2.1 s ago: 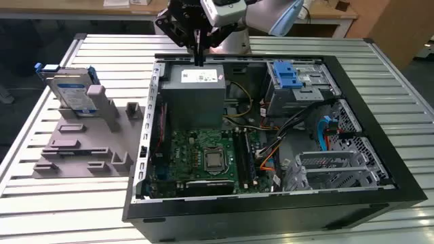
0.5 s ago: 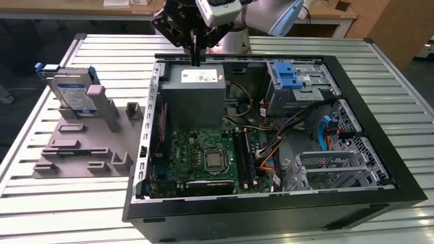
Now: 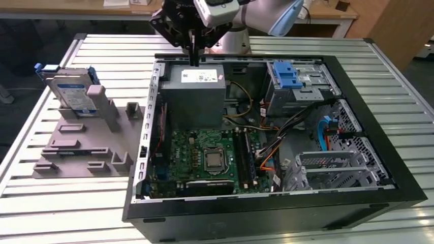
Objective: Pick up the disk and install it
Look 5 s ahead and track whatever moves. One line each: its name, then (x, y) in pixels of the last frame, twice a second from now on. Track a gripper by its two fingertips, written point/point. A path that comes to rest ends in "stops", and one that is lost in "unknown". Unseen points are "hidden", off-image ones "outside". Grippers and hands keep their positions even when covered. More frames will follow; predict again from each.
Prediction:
gripper: (196, 64)/(193, 64) (194, 64)/(191, 64) (192, 64)/(190, 64) (190, 64)/(188, 64) (188, 64)/(185, 64) (185, 64)/(183, 64) (184, 64)/(181, 64) (182, 64)/(179, 64) (180, 64)/(177, 64) stops

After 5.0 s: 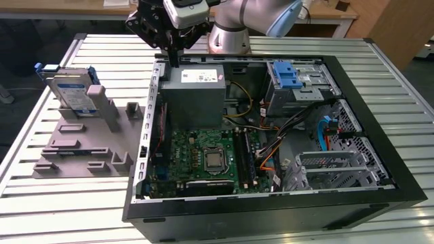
gripper: (176, 65)/(174, 65) (175, 65)/(172, 65) (173, 65)/(170, 65) (171, 65)/(169, 65) (170, 65)/(167, 65) (168, 65)/(165, 65) (166, 66)/(163, 66) (164, 66)/(161, 66) (162, 66)/(159, 66) stops

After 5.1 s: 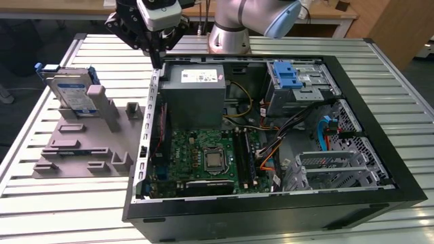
gripper: (159, 66)/(157, 66) (158, 66)/(155, 66) (155, 66)/(152, 66) (151, 66)/(148, 66) (147, 64)/(145, 64) (144, 62)/(141, 62) (137, 61)/(135, 61) (132, 60)/(129, 60) stops

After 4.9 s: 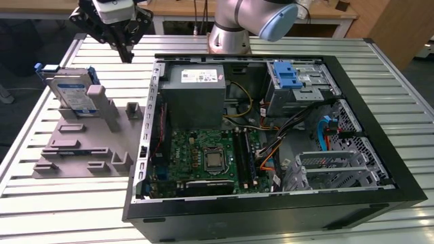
gripper: (129, 60)/(126, 60) (126, 59)/(123, 59) (120, 58)/(117, 58) (114, 57)/(111, 57) (108, 55)/(105, 55) (98, 53)/(96, 53) (93, 53)/(90, 53) (88, 52)/(86, 52) (82, 51)/(82, 51) (74, 52)/(73, 52) (63, 53)/(63, 53)

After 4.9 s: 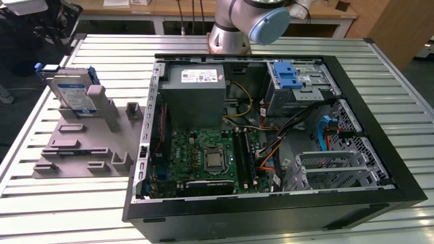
gripper: (65, 52)/(65, 52) (57, 54)/(56, 54) (48, 55)/(48, 55) (43, 55)/(43, 55) stops

